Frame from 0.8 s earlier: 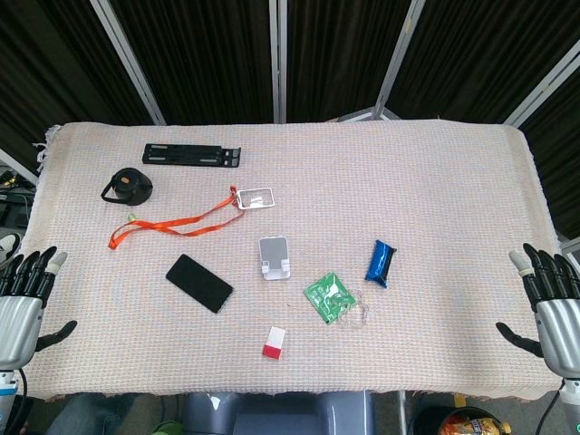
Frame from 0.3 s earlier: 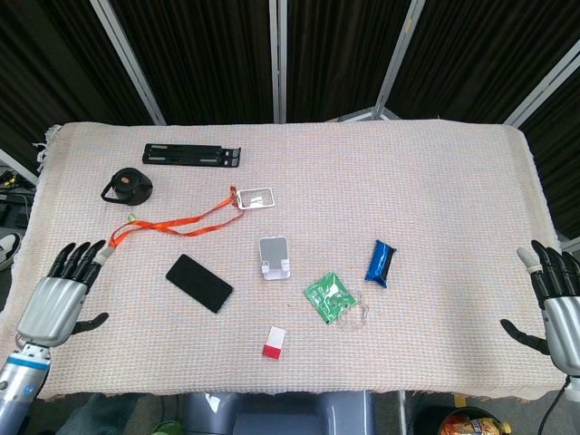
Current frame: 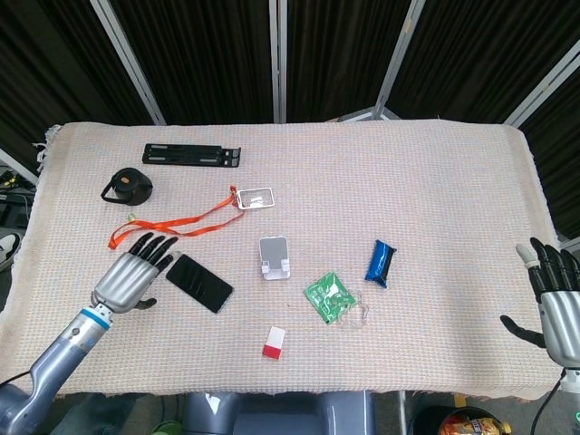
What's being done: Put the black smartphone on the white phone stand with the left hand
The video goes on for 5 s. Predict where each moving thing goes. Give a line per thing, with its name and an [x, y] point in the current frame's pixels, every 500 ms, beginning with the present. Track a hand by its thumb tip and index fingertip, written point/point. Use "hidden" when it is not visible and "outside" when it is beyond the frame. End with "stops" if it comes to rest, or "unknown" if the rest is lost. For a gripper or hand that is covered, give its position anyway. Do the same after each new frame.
black smartphone: [199, 284] [199, 284] [200, 285] [201, 269] [219, 241] [253, 228] [268, 238] [269, 241] stops
left robot hand: [155, 301]/[179, 253] [182, 297]/[211, 263] [187, 301]/[216, 268] [189, 287]/[221, 258] [204, 258]/[243, 246] [233, 240]/[278, 247] [247, 245]/[290, 254] [248, 246]/[291, 256] [251, 246]/[303, 262] [248, 242]/[313, 256] [190, 259]/[231, 233]
right robot hand: [501, 317]/[518, 246] [511, 314]/[529, 243] [512, 314]/[531, 243] [513, 314]/[533, 242] [518, 313]/[541, 242] [528, 314]/[558, 241] [534, 313]/[565, 240] [536, 313]/[567, 240] [536, 313]/[568, 240] [535, 314]/[567, 241] [529, 318]/[560, 243]

